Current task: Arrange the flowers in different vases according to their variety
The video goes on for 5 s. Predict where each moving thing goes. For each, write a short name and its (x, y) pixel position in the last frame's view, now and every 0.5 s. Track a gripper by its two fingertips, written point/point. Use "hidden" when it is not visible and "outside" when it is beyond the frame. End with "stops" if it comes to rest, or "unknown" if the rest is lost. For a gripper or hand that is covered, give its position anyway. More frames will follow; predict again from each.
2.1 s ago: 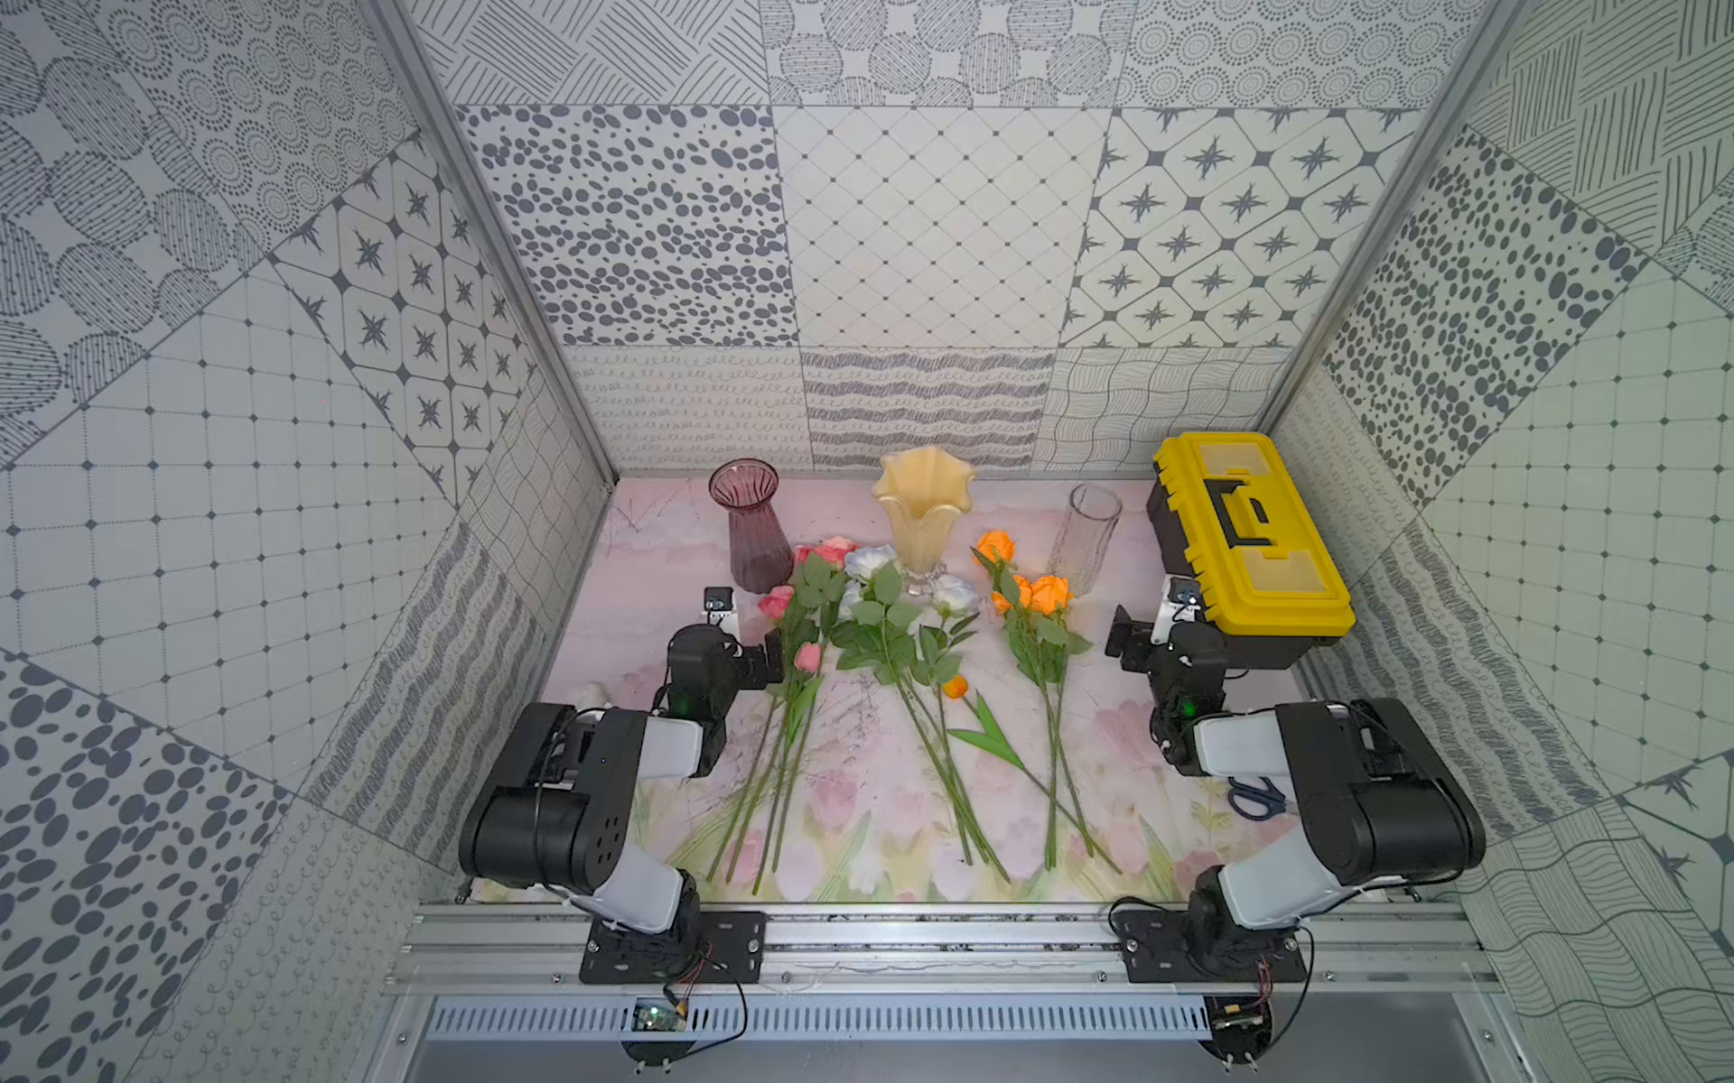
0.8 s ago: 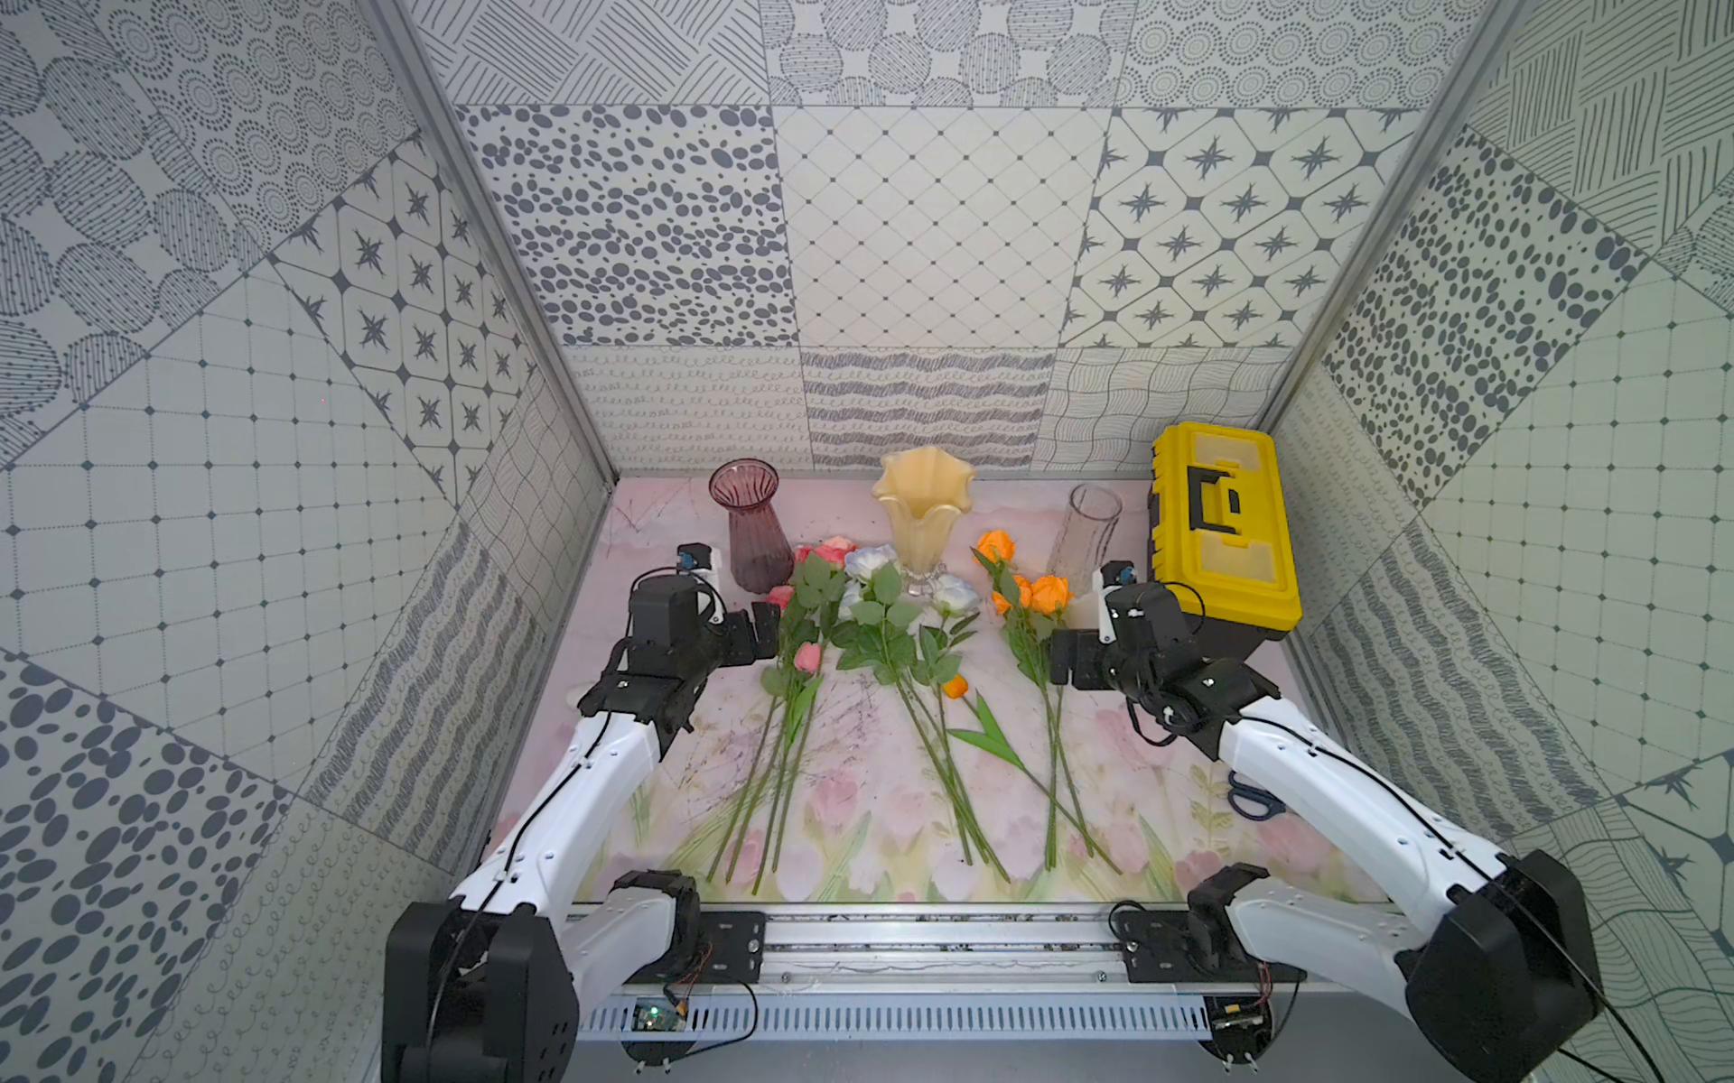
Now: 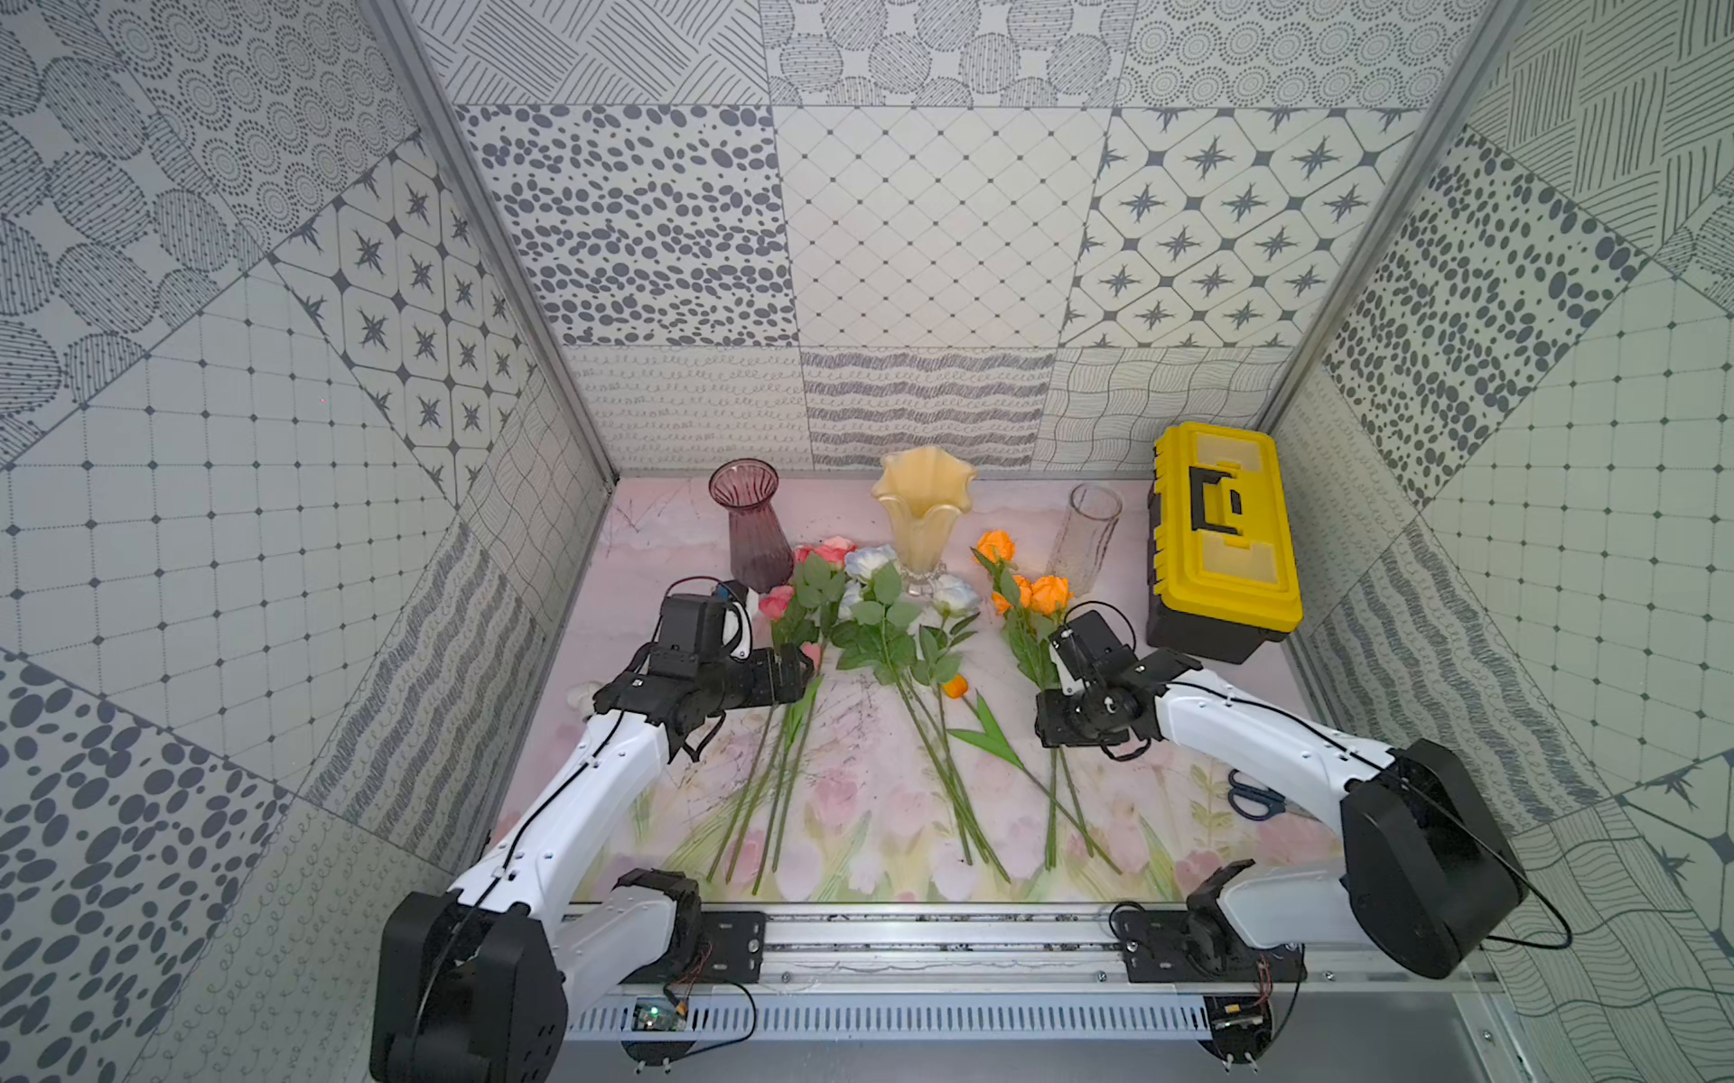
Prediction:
long-stemmed orange rose: (1038, 671) (1039, 671) (1042, 671) (1043, 669) (1046, 667) (1047, 671) (1050, 672) (1058, 668) (1077, 608) (1128, 413) (1158, 293)
robot's right gripper: (1037, 730)/(1073, 729) (1043, 727)/(1061, 727) (1045, 722)/(1052, 722) (1048, 716)/(1053, 716) (1053, 715)/(1058, 715) (1055, 719)/(1065, 719) (1065, 723)/(1070, 723) (1071, 721)/(1076, 721) (1082, 666)/(1087, 667) (1118, 513)/(1124, 513) (1137, 376)/(1142, 376)

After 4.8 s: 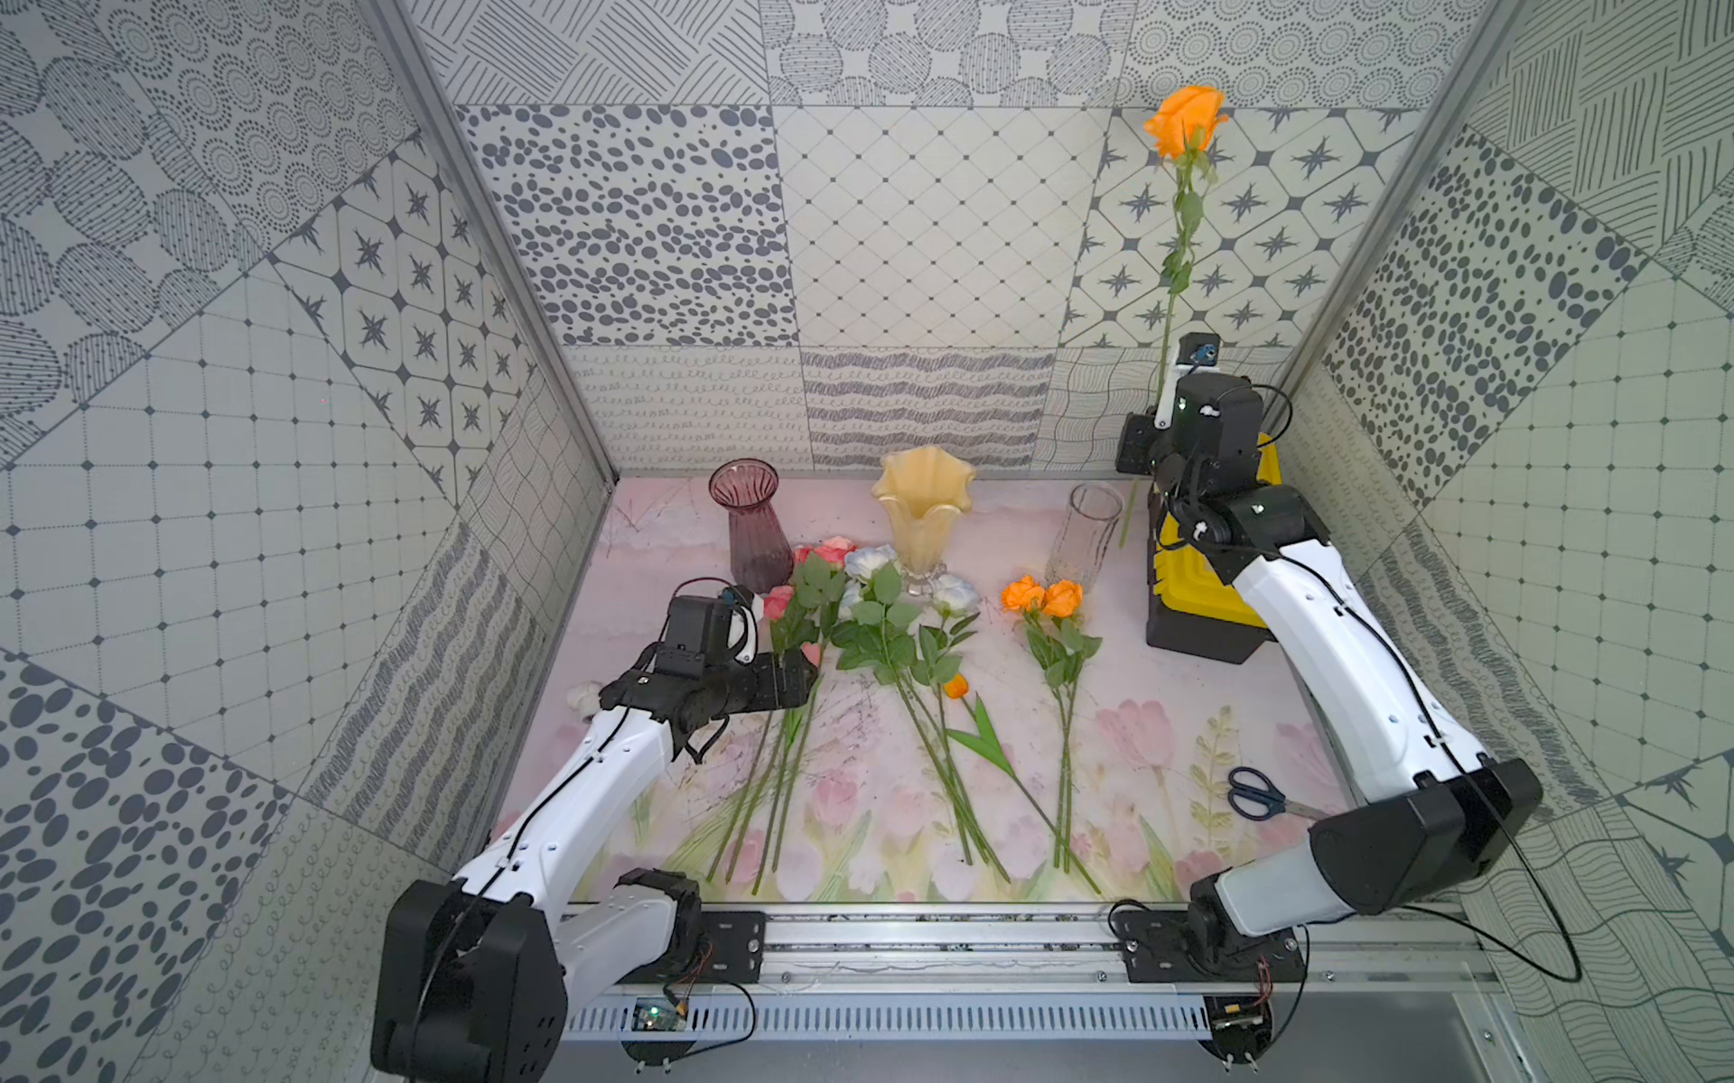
long-stemmed orange rose: (1173, 284) (1140, 304) (1114, 376) (1095, 416) stops
pink rose: (761, 715) (761, 715) (761, 715) (761, 715) (761, 715) (761, 715) (761, 715) (758, 696) (756, 623) (756, 455) (730, 320)
robot's left gripper: (754, 681)/(815, 674) (758, 681)/(818, 674) (759, 681)/(819, 674) (756, 690)/(814, 686) (748, 718)/(786, 715) (747, 732)/(772, 728) (754, 740)/(770, 738) (762, 723)/(765, 723) (756, 677)/(759, 677) (766, 533)/(769, 533) (760, 381)/(763, 381)
robot's right gripper: (1147, 410)/(1153, 410) (1118, 387)/(1123, 387) (1078, 445)/(1134, 446) (1060, 474)/(1122, 475) (1046, 538)/(1105, 541) (1053, 551)/(1113, 555) (1054, 556)/(1113, 561) (1060, 565)/(1120, 571) (1061, 572)/(1120, 580) (1050, 576)/(1109, 584) (1036, 602)/(1093, 609)

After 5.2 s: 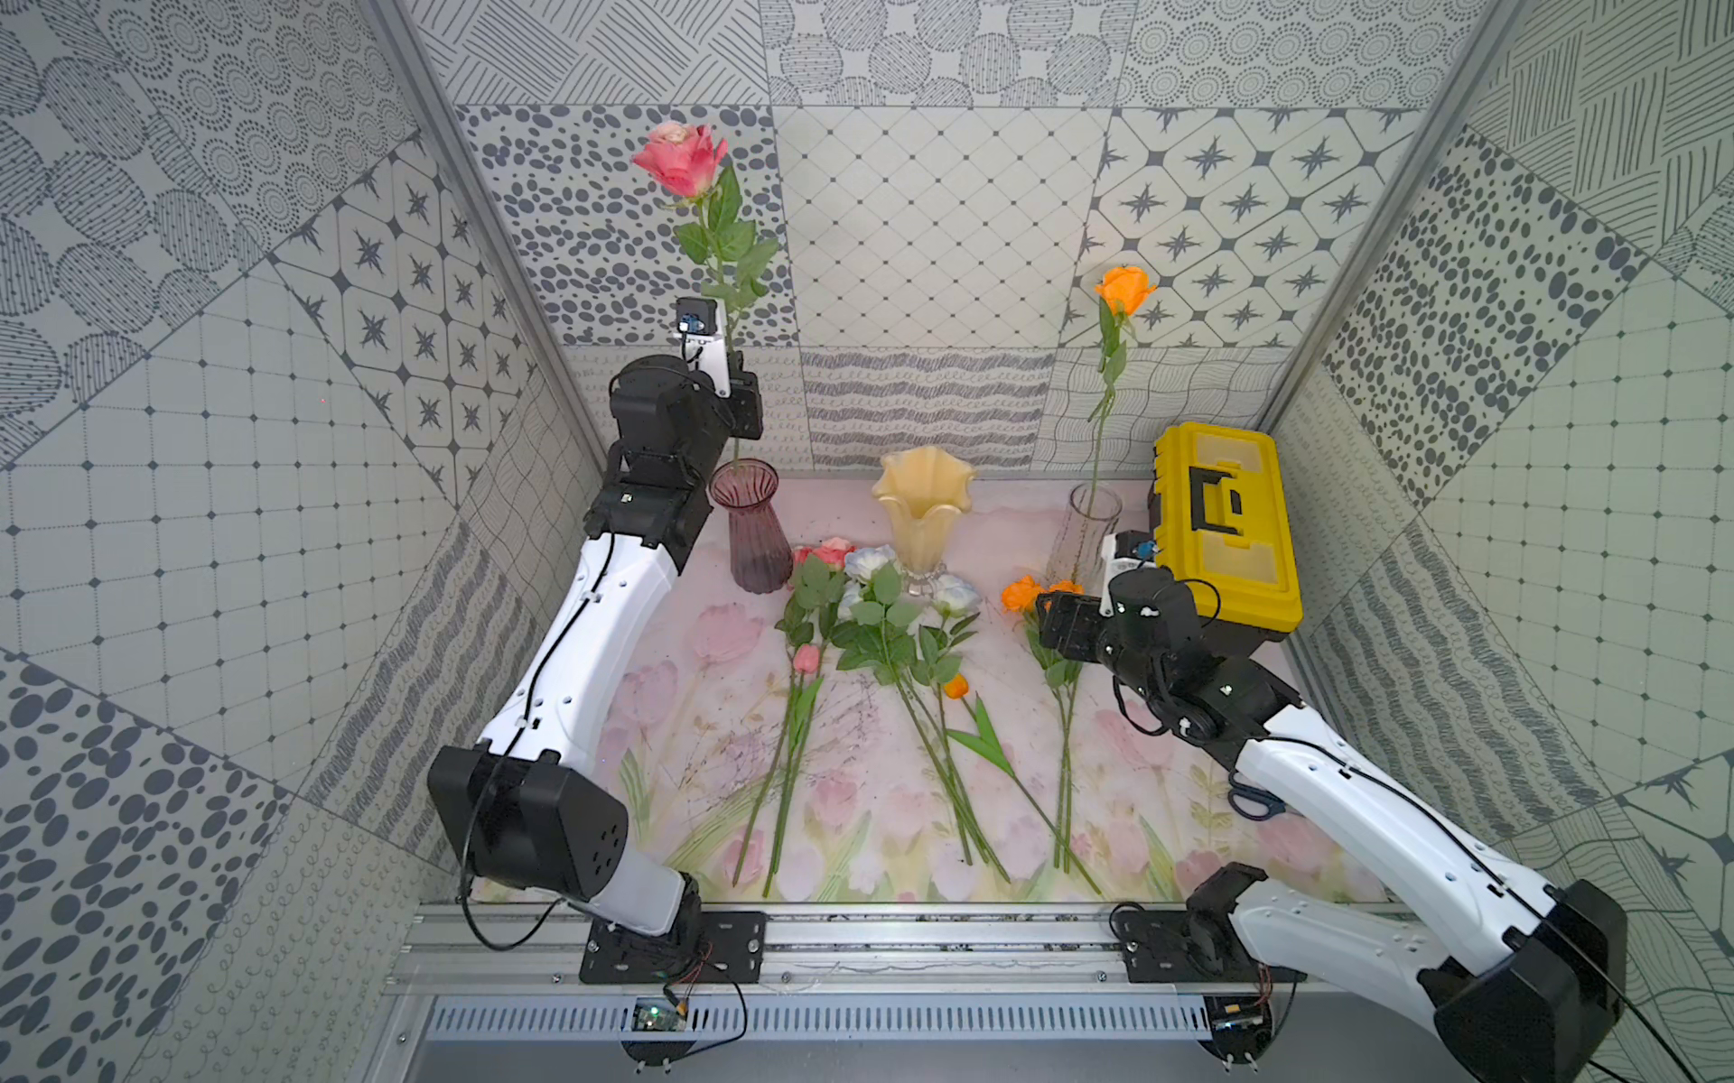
pink rose: (718, 271) (720, 361) (699, 446) stops
orange rose: (1051, 696) (1051, 696) (1051, 696) (1051, 696) (1051, 696) (1051, 696) (1051, 696) (1045, 700) (1044, 694) (1064, 647) (1100, 529)
robot's left gripper: (737, 356)/(740, 356) (741, 414)/(748, 415) (705, 452)/(774, 450) (696, 487)/(768, 485) (727, 519)/(799, 524) (753, 597)/(818, 603) (766, 642)/(827, 645) (770, 650)/(829, 651) stops
robot's right gripper: (1038, 599)/(1095, 608) (1034, 601)/(1091, 610) (1016, 624)/(1073, 629) (1019, 663)/(1075, 670) (1029, 693)/(1079, 701) (1031, 699)/(1072, 704) (1029, 705)/(1065, 709) (1034, 712)/(1058, 715) (1045, 716)/(1050, 717) (1071, 669)/(1076, 670) (1109, 568)/(1115, 569)

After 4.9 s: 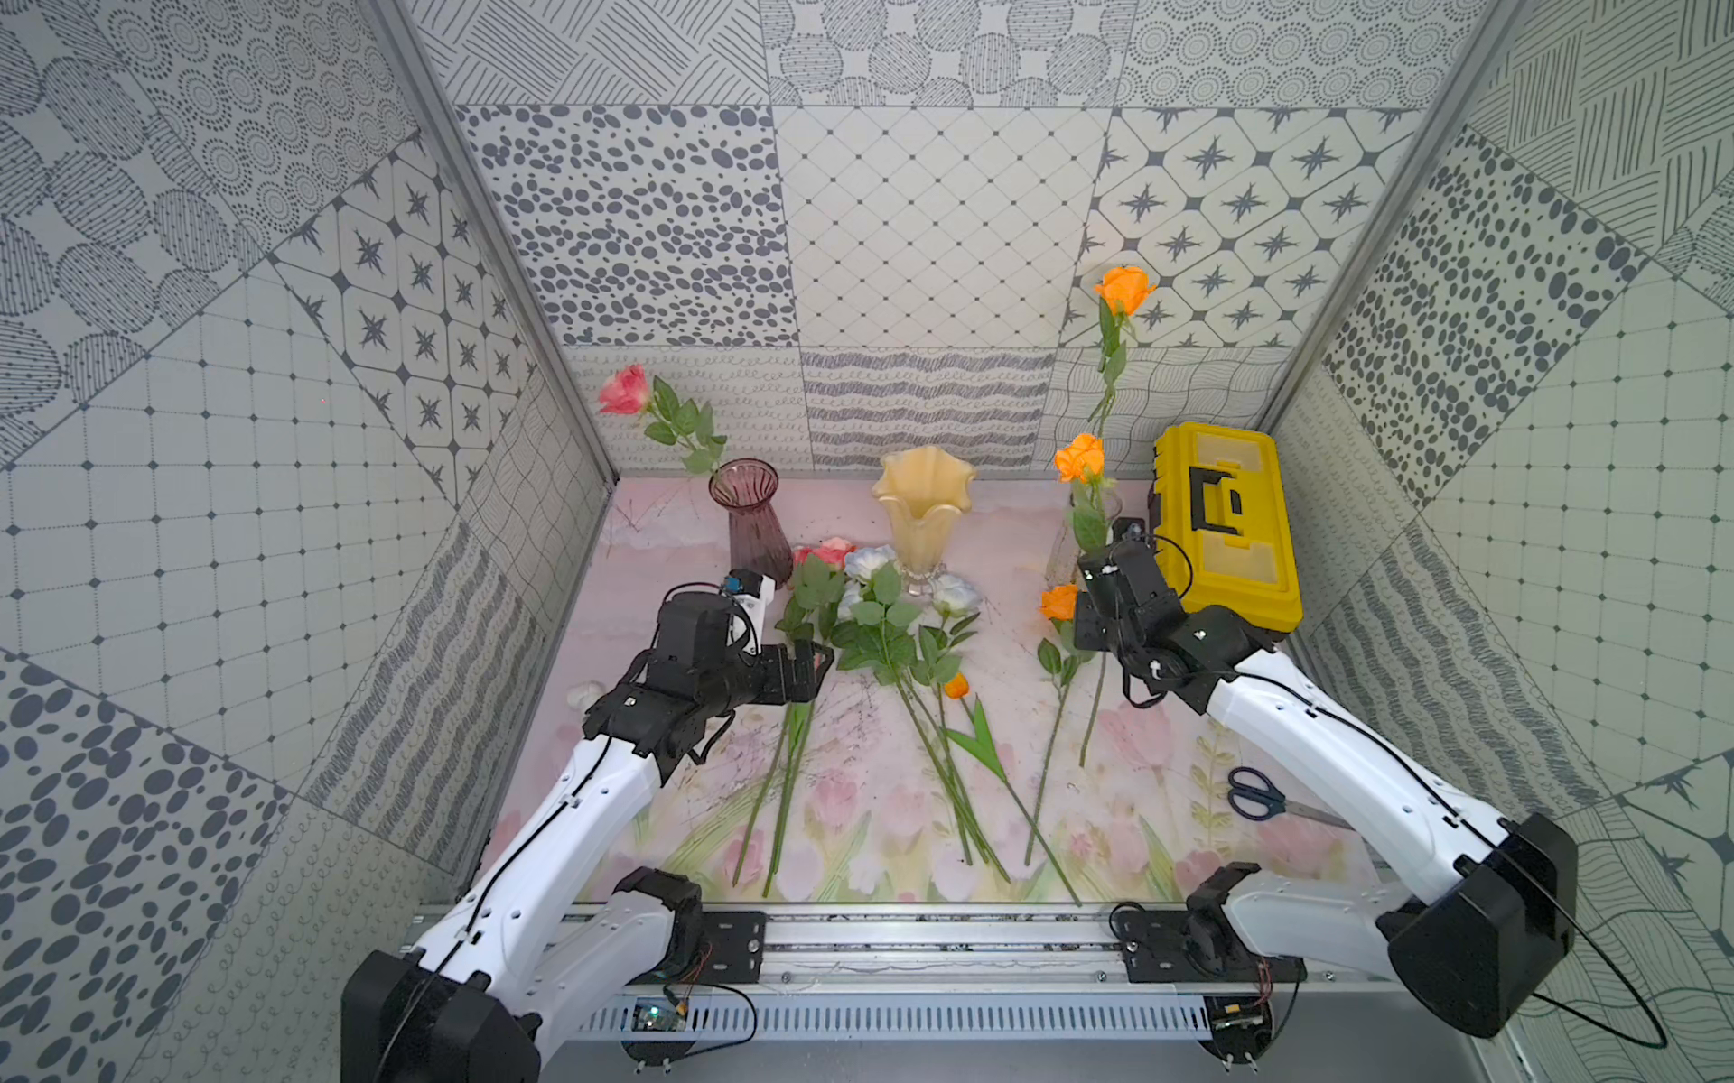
orange rose: (1092, 571) (1133, 360) (1129, 322) (1102, 409) (1082, 454) (1049, 471) (1054, 490) stops
robot's left gripper: (772, 654)/(831, 654) (780, 662)/(838, 662) (785, 667)/(842, 666) (786, 668)/(843, 667) (787, 672)/(844, 671) (781, 699)/(834, 700) (779, 727)/(809, 728) (796, 741)/(828, 746) (801, 732)/(832, 738) (807, 720)/(837, 727) (828, 721)/(830, 721)
robot's right gripper: (1102, 602)/(1107, 603) (1154, 398)/(1159, 398) (1153, 346)/(1158, 347) (1105, 431)/(1143, 434) (1096, 414)/(1161, 421) (1059, 518)/(1119, 523) (1046, 575)/(1103, 580) (1060, 596)/(1116, 605) (1073, 601)/(1129, 613) stops

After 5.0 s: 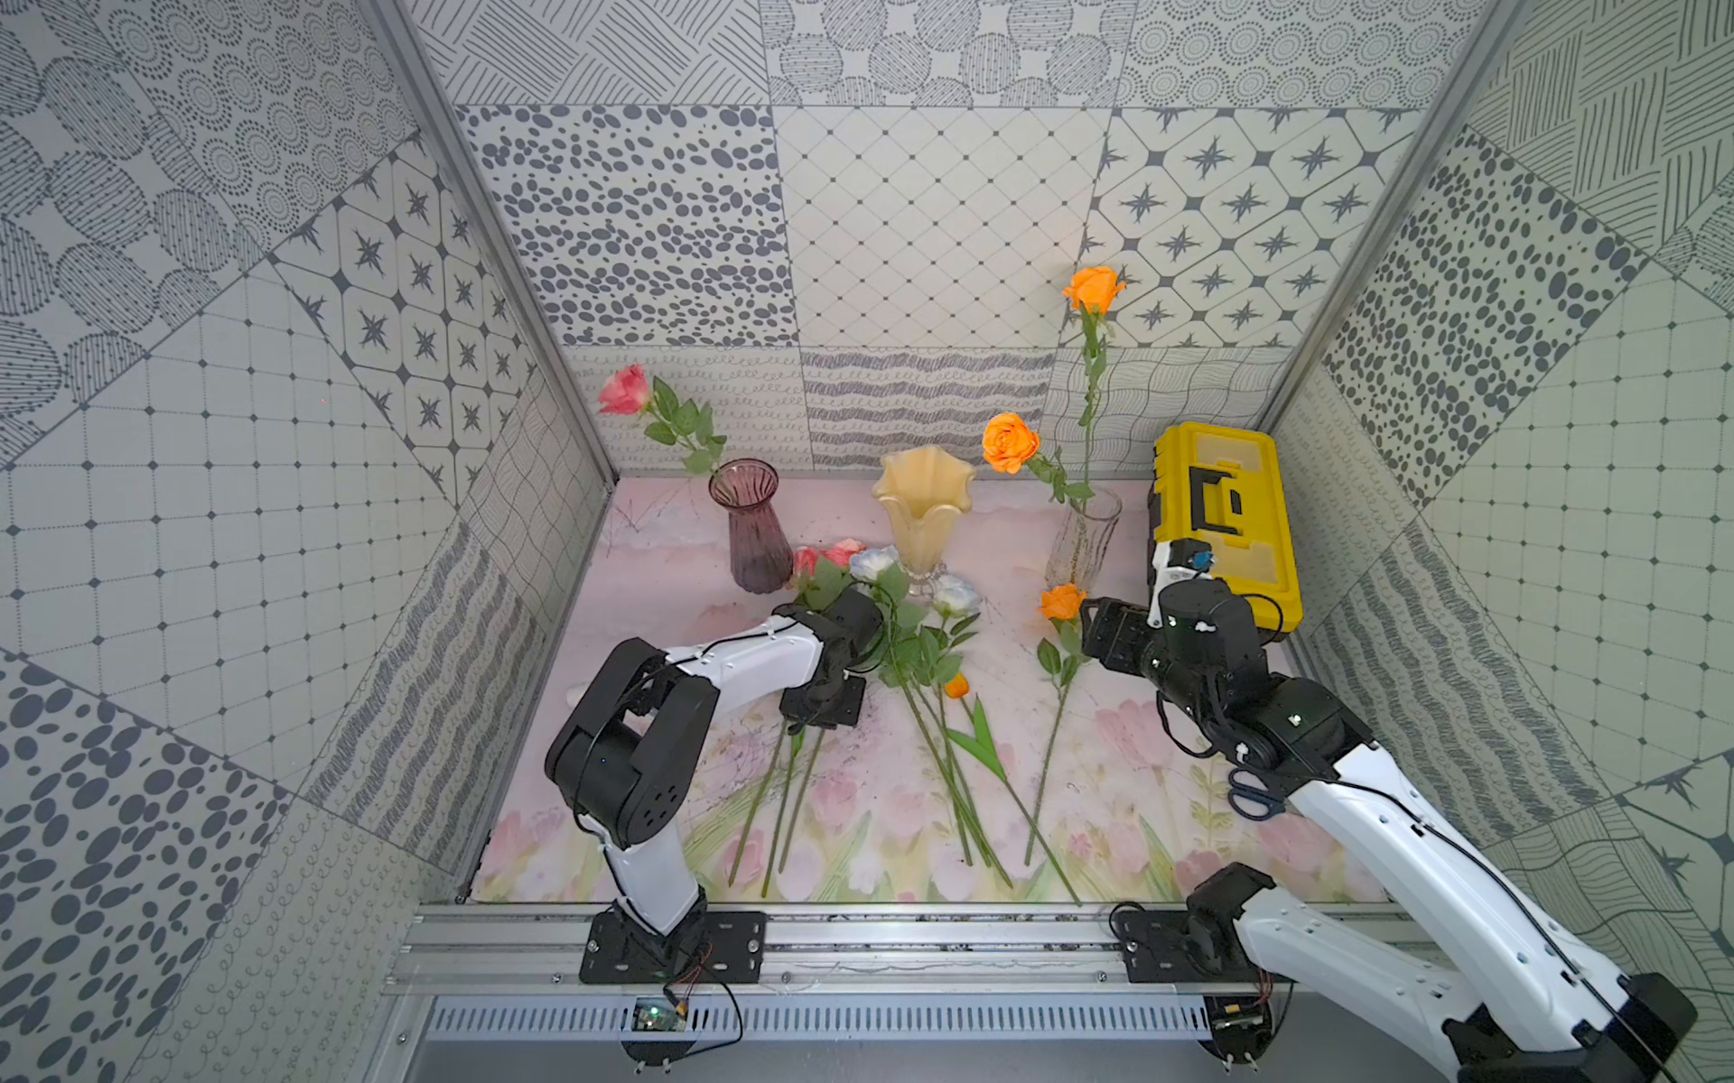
long-stemmed pink rose: (824, 674) (815, 582) (806, 490) (789, 387) (736, 237) (719, 272) (772, 404) stops
robot's left gripper: (828, 721)/(830, 721) (824, 700)/(827, 701) (818, 623)/(821, 623) (789, 484)/(793, 484) (750, 356)/(754, 357) (739, 367)/(742, 367) (712, 437)/(778, 440) (701, 463)/(776, 464) (728, 573)/(799, 573) (734, 643)/(802, 641) (736, 650)/(803, 647)
robot's right gripper: (1082, 605)/(1138, 618) (1083, 607)/(1139, 620) (1080, 609)/(1134, 623) (1069, 619)/(1123, 631) (1061, 623)/(1113, 637) (1055, 625)/(1106, 638) (999, 658)/(1049, 662) (936, 723)/(979, 711) (911, 743)/(940, 731) stops

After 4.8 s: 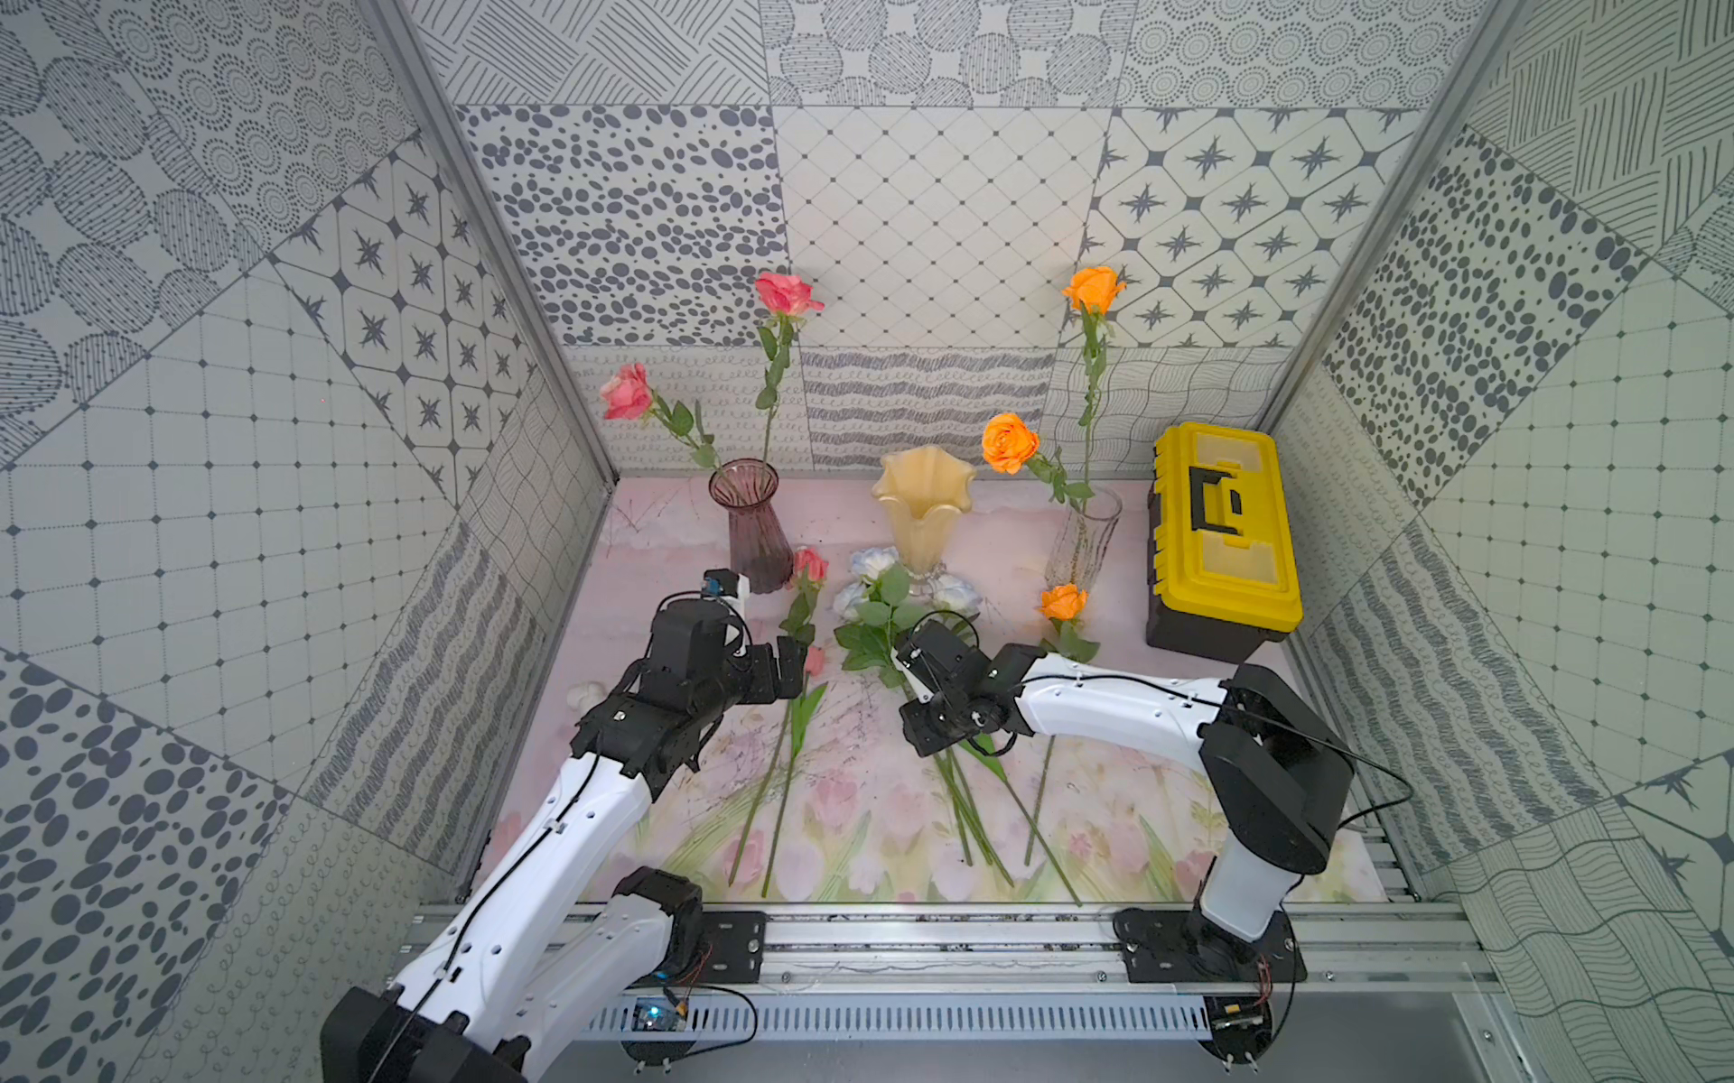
pale blue rose: (913, 682) (913, 682) (913, 682) (913, 675) (909, 633) (924, 469) (952, 264) (943, 292) (925, 389) stops
robot's right gripper: (906, 734)/(927, 725) (914, 730)/(932, 722) (915, 729)/(922, 725) (916, 726)/(920, 724) (915, 687)/(919, 685) (915, 550)/(920, 548) (927, 366)/(932, 364) (917, 350)/(922, 349) (881, 409)/(934, 395) (898, 489)/(958, 472) (977, 636)/(1033, 628)

